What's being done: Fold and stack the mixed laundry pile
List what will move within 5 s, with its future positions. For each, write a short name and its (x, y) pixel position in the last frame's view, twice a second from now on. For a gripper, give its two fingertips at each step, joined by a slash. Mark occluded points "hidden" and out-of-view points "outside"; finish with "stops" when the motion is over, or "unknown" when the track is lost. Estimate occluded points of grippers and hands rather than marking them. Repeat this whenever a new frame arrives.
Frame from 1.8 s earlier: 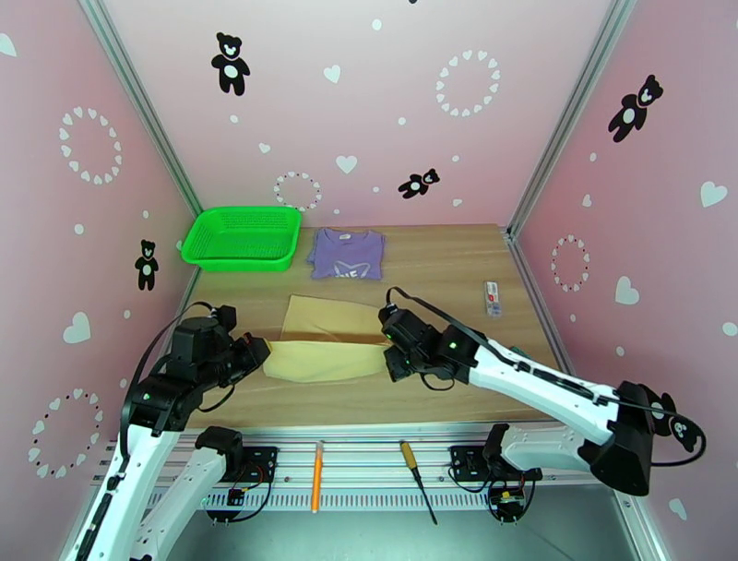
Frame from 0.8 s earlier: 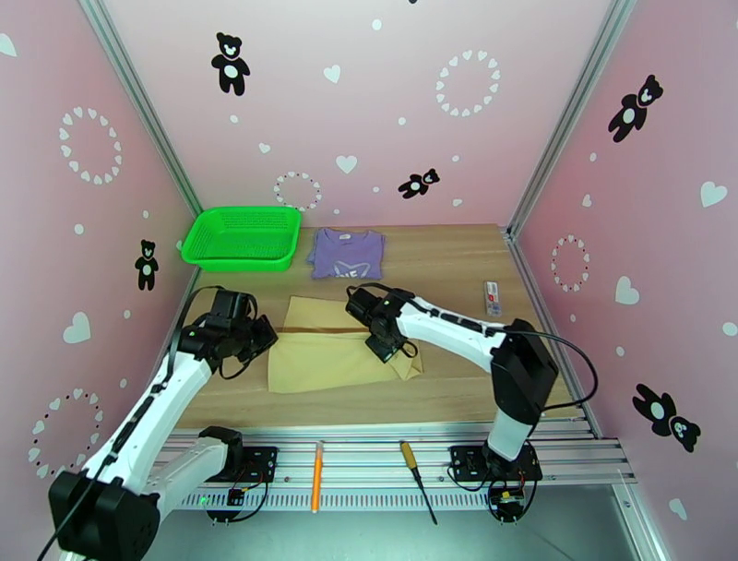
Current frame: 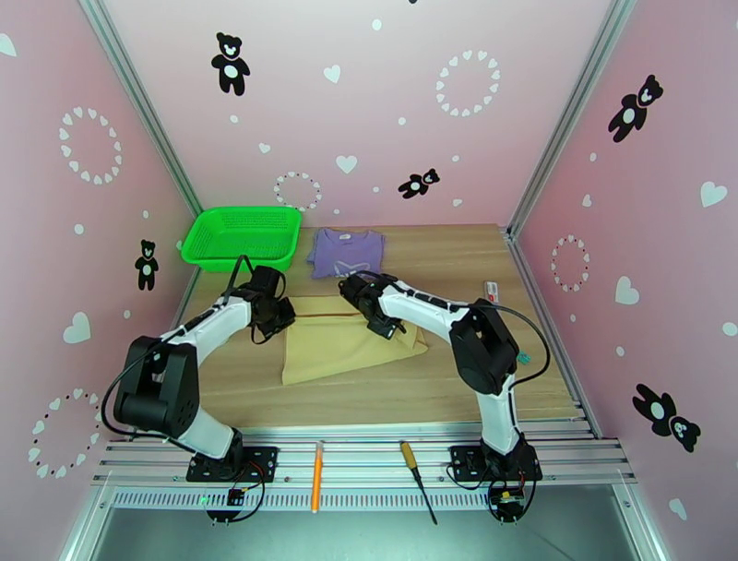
yellow shirt: (345, 336) (345, 334) (345, 325) (338, 317) (332, 315) (332, 315) (338, 316) (344, 317) stops
left gripper: (292, 315)/(292, 320) (294, 306)/(294, 310) (299, 296)/(299, 301) (293, 293)/(293, 298) (287, 294)/(287, 299) (288, 292)/(285, 299) (298, 285)/(284, 295) (317, 291)/(300, 301) (338, 312)/(332, 318) (344, 318)/(340, 321) (347, 317)/(343, 321)
right gripper: (371, 323)/(374, 327) (371, 317)/(373, 321) (370, 306)/(372, 310) (386, 297)/(389, 301) (391, 292)/(396, 292) (386, 296)/(391, 290) (396, 312)/(400, 306) (407, 317)/(416, 320) (407, 311)/(429, 331) (401, 309)/(424, 341) (401, 312)/(418, 337)

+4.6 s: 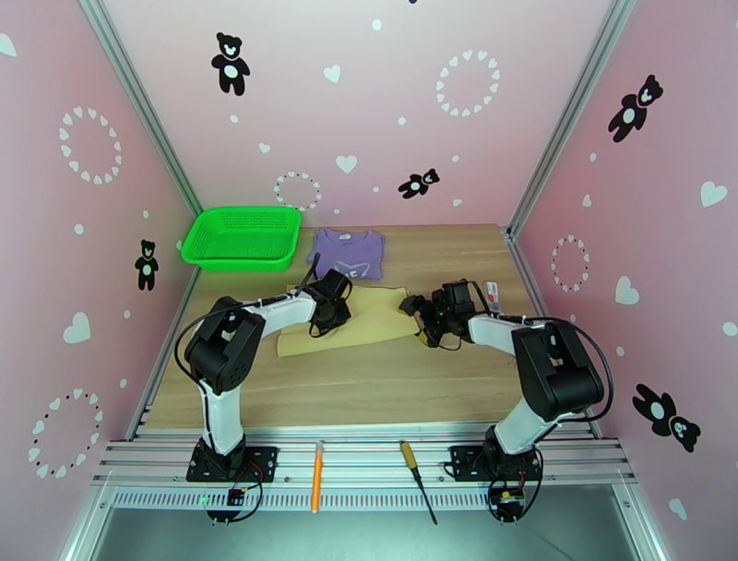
yellow shirt: (344, 317) (345, 314) (352, 314) (360, 315) (350, 315) (358, 320) (367, 322) (373, 323) (370, 323) (365, 324) (363, 327)
left gripper: (345, 319)/(341, 322) (348, 317)/(343, 320) (356, 316)/(351, 320) (364, 317)/(360, 321) (364, 317)/(360, 321) (361, 315)/(356, 319) (358, 316)/(353, 319) stops
right gripper: (401, 308)/(423, 342) (401, 313)/(417, 336) (411, 324)/(416, 332) (417, 327)/(419, 330) (396, 315)/(399, 318) (407, 312)/(409, 316) (416, 309)/(418, 313) (417, 303)/(419, 306) (396, 305)/(398, 308) (366, 315)/(368, 319) (357, 324)/(360, 326)

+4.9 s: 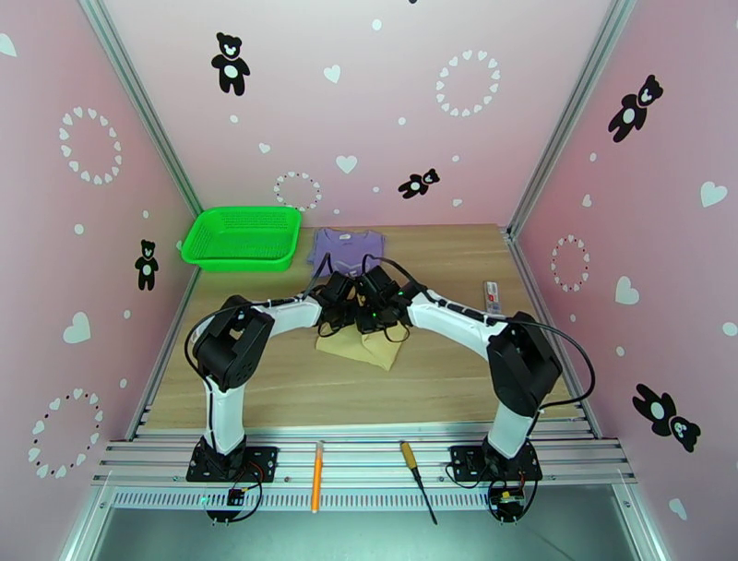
left gripper: (355, 319)/(351, 322) (344, 298)/(339, 302) (328, 297)/(324, 301) (318, 320)/(313, 325) (329, 342)/(321, 351) (347, 346)/(331, 363) (351, 332)/(328, 356) (342, 317)/(316, 335) (347, 327)/(320, 344) (347, 328)/(329, 341) (345, 326)/(337, 332)
right gripper: (359, 323)/(361, 327) (347, 328)/(352, 324) (338, 337)/(344, 329) (335, 336)/(340, 324) (349, 313)/(355, 297) (375, 301)/(383, 286) (383, 321)/(393, 304) (389, 324)/(407, 317) (386, 324)/(405, 319) (383, 323)/(396, 319) (380, 321)/(387, 320)

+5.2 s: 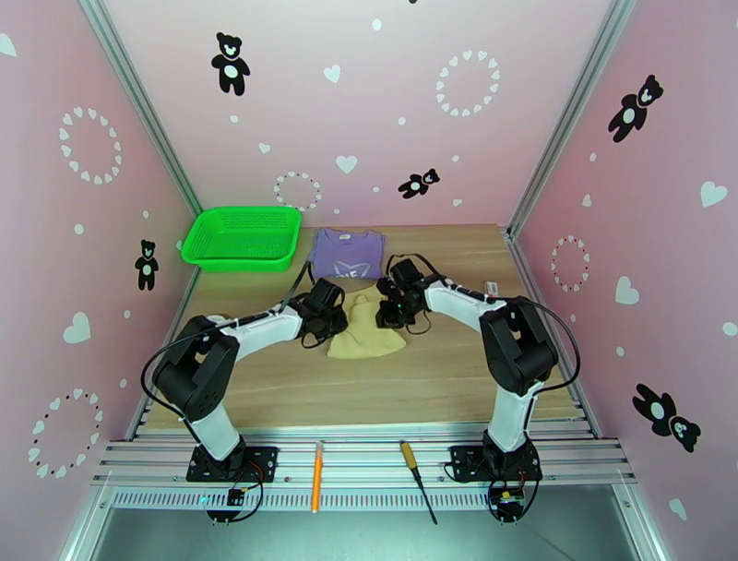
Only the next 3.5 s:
yellow shirt: (364, 323) (347, 246) (344, 245) stops
left gripper: (344, 325)/(340, 329) (332, 254)/(328, 258) (330, 247)/(327, 251) (335, 250)/(331, 254) (336, 237)/(312, 244) (307, 219)/(276, 226) (259, 259)/(219, 269) (266, 319)/(224, 331)
right gripper: (379, 321)/(384, 320) (364, 253)/(368, 252) (354, 248)/(358, 247) (357, 252)/(362, 251) (363, 245)/(384, 243) (394, 243)/(423, 240) (445, 290)/(484, 285) (444, 342)/(484, 336)

